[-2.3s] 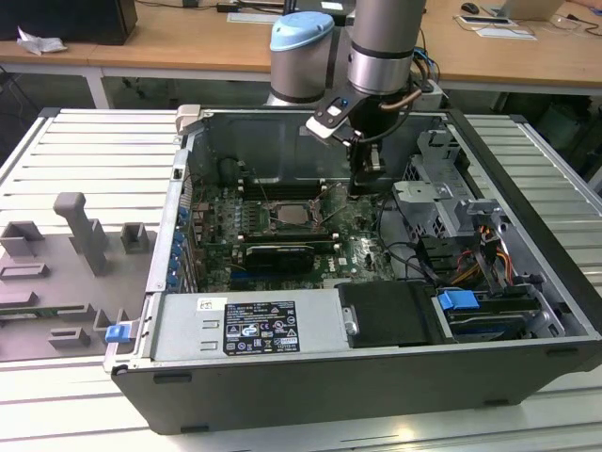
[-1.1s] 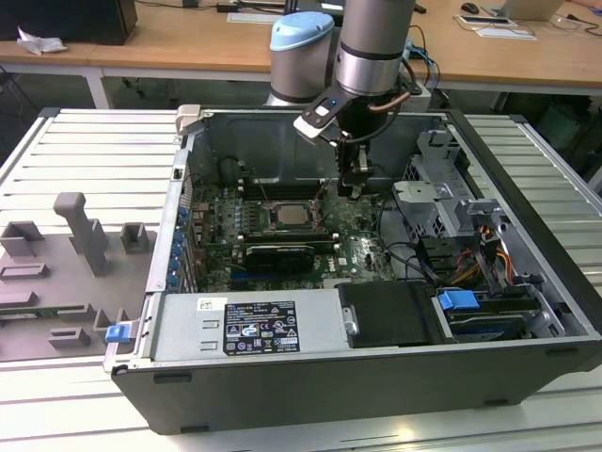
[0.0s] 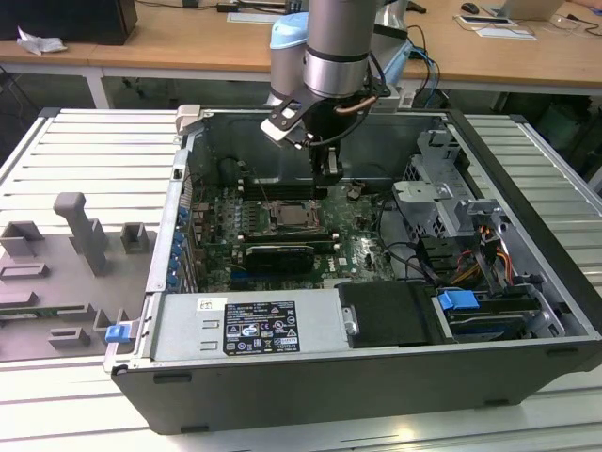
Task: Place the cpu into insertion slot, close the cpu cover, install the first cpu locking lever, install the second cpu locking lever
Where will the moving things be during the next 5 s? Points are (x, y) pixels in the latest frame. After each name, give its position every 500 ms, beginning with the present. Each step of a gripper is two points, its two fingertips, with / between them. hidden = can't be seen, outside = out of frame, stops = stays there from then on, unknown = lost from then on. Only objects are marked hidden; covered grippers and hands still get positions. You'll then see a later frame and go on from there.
first metal CPU locking lever: (314, 207) (310, 209) (307, 211) (303, 213) (299, 217) (297, 221) (295, 224) stops
gripper: (319, 198)/(319, 198) (314, 203)/(314, 202) (302, 205)/(302, 205) (294, 208)/(294, 208) (288, 211)/(288, 211) (283, 214)/(283, 213) (282, 217)/(282, 217) stops

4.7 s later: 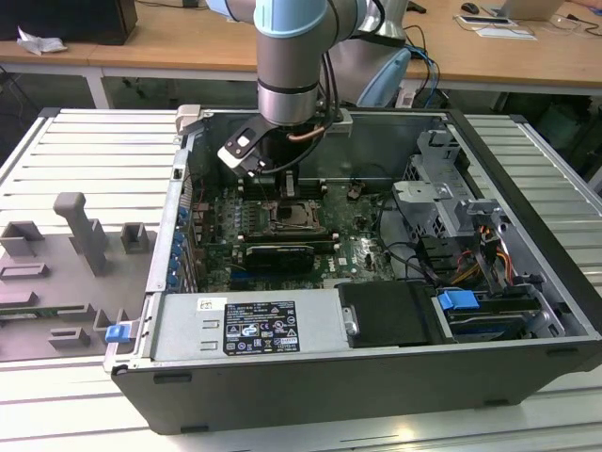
gripper: (285, 216)/(285, 216) (287, 218)/(287, 218) (290, 218)/(290, 218) (290, 213)/(290, 213) (294, 213)/(294, 212) (298, 212)/(298, 212) (299, 212)/(299, 212) (300, 208)/(300, 208) stops

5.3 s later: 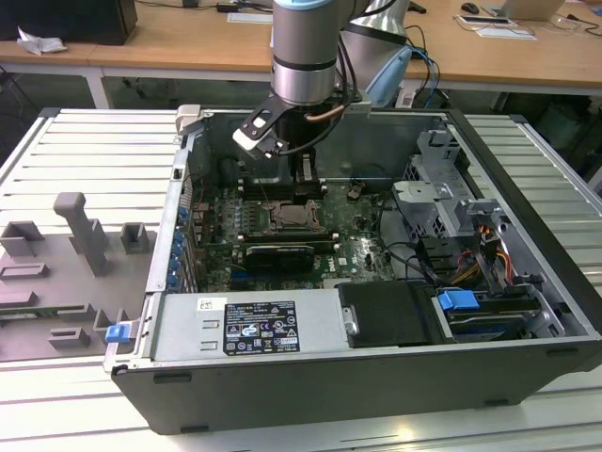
gripper: (300, 204)/(300, 204) (300, 204)/(300, 204) (300, 204)/(300, 204) (300, 203)/(300, 203) (301, 199)/(300, 199) (301, 193)/(301, 193) (302, 189)/(301, 189) (302, 183)/(302, 183) stops

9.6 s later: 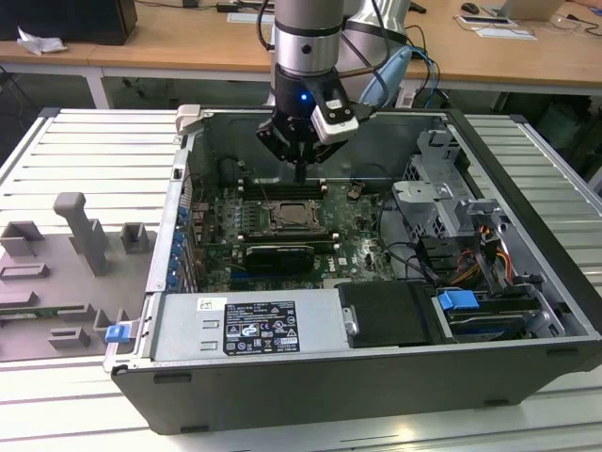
gripper: (301, 183)/(300, 183) (300, 183)/(300, 183) (290, 184)/(289, 184) (277, 185)/(276, 185) (270, 185)/(269, 185) (258, 185)/(257, 185) (253, 185)/(253, 185) (250, 186)/(249, 186) (249, 184)/(249, 184) (249, 179)/(249, 179) (250, 178)/(250, 178)

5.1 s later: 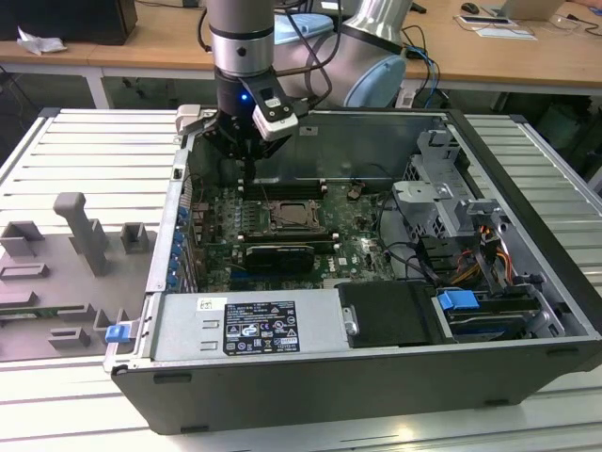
second metal CPU locking lever: (264, 193) (268, 192) (273, 192) (283, 193) (287, 194) stops
gripper: (251, 178)/(251, 178) (259, 178)/(259, 178) (270, 178)/(270, 178) (277, 178)/(276, 178) (277, 178)/(277, 178) (278, 181)/(277, 181) (282, 183)/(281, 183) (286, 187)/(285, 187) (290, 187)/(290, 187) (294, 188)/(294, 188) (297, 190)/(297, 190)

